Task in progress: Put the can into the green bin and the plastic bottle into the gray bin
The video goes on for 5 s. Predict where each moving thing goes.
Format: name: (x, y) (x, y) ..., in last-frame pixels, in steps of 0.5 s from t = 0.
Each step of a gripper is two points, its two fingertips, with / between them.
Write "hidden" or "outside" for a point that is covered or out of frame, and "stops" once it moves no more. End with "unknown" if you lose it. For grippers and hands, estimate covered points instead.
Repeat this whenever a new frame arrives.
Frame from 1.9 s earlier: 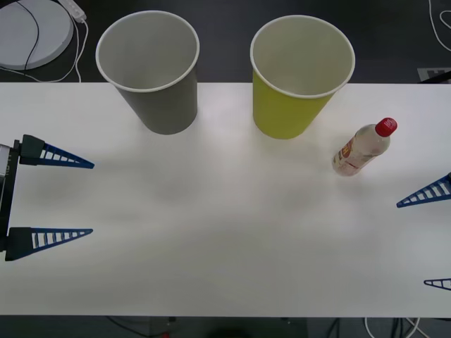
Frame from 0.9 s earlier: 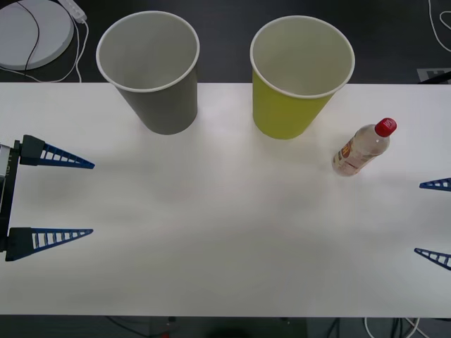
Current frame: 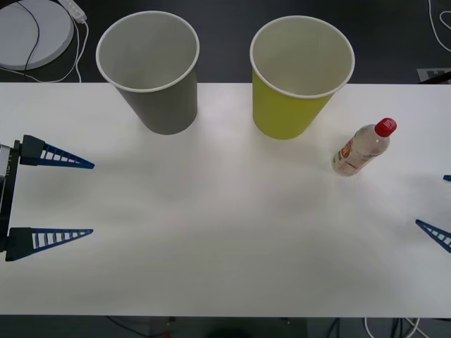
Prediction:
plastic bottle with red cap: (362, 149) (362, 149) (362, 149) (362, 149) (362, 149) (362, 149) (362, 149) (363, 149) (365, 149) (376, 156) (396, 172)
robot's right gripper: (418, 222)/(444, 181) (401, 210)/(430, 177) (387, 193)/(415, 164) (378, 176)/(410, 149) (361, 170)/(391, 144) (351, 160)/(380, 135) (340, 155)/(368, 129) (342, 148)/(358, 133) (346, 144)/(353, 137) (360, 150)/(367, 142) (379, 167)/(386, 158)

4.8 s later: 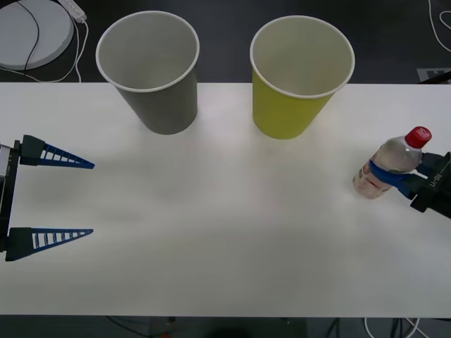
plastic bottle with red cap: (389, 165) (407, 180) (418, 177) (415, 164) (400, 158) (379, 143) (351, 114) (323, 82) (286, 56) (250, 30) (217, 11)
robot's right gripper: (372, 160)/(379, 152) (388, 176)/(394, 166) (399, 172)/(405, 159) (395, 161)/(401, 145) (371, 159)/(378, 144) (343, 145)/(350, 130) (316, 117)/(322, 103) (291, 88)/(296, 76) (253, 63)/(259, 52) (220, 25)/(227, 15) (185, 6)/outside

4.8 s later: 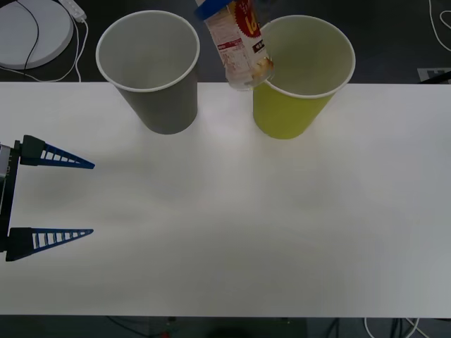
plastic bottle with red cap: (230, 15) (199, 5) (176, 1) (158, 2) (142, 3) (137, 3) (158, 69) (161, 78) (161, 77) (161, 77) (161, 82)
robot's right gripper: (197, 12)/(206, 4) outside outside outside outside outside (93, 6)/outside (93, 8)/outside (115, 10)/outside (149, 27)/outside (185, 52)/(208, 11)

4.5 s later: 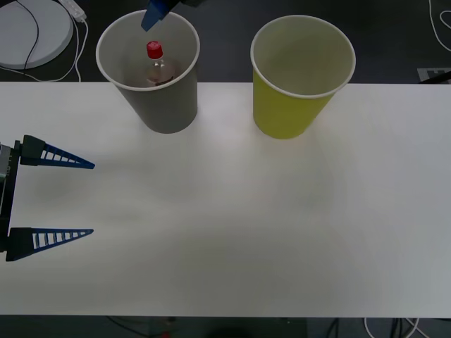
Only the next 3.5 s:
plastic bottle with red cap: (161, 77) (161, 82) (160, 87) (159, 90) (157, 84) stops
robot's right gripper: (147, 26)/outside (182, 50)/(206, 10) (224, 87)/(240, 40) (267, 132)/(270, 76) (316, 173)/(313, 111) (360, 212)/(350, 147) (379, 239)/(367, 172) (385, 247)/(375, 180)

